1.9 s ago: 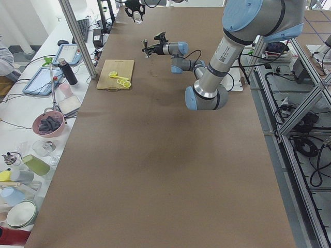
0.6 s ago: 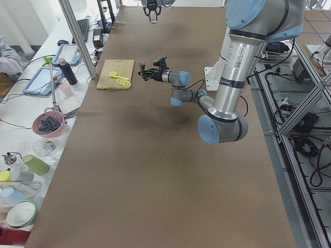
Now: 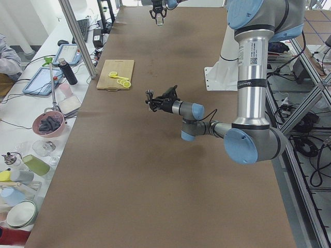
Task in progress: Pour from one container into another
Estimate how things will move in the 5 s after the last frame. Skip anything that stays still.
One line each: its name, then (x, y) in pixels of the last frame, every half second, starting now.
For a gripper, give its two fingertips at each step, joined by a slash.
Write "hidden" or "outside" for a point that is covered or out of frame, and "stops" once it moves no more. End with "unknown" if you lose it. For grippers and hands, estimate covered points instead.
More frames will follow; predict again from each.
steel jigger: (151, 100) (149, 111) (147, 121) (148, 127) (150, 128) (146, 125) (137, 119) (133, 121) (131, 123) stops
small clear glass: (160, 20) (162, 27) (165, 33) (166, 38) (167, 42) (167, 44) (167, 45) (167, 47) stops
robot's left gripper: (146, 102)/(148, 100) (147, 124)/(148, 122) (142, 131)/(143, 129) (145, 128)/(145, 126) (148, 131)/(148, 129) (146, 127)/(146, 124) (135, 123)/(134, 120) (128, 125)/(127, 123) (128, 126)/(127, 124) (128, 127)/(127, 122) (133, 127)/(130, 117)
robot's right gripper: (164, 25)/(158, 26) (166, 29)/(161, 29) (169, 36)/(163, 37) (171, 44)/(166, 45) (172, 48)/(167, 48) (171, 49)/(166, 50) (170, 49)/(165, 50) (171, 49)/(164, 50) (172, 48)/(162, 49) stops

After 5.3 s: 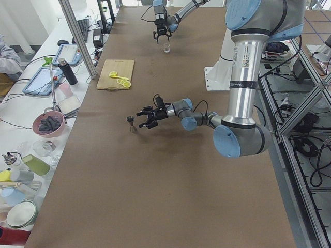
robot's left gripper: (139, 125)/(137, 115) (142, 114)/(141, 103) (146, 101)/(147, 92) (149, 93)/(154, 85) (147, 93)/(155, 85) (136, 113)/(147, 104) (138, 155)/(142, 139) (156, 174)/(151, 156) (164, 181)/(159, 162) (164, 185)/(163, 165) (166, 186)/(165, 166)
robot's right gripper: (169, 43)/(159, 45) (152, 31)/(143, 30) (142, 20)/(137, 16) (143, 13)/(142, 8) (150, 9)/(150, 4) (159, 10)/(160, 6) (161, 10)/(163, 5) stops

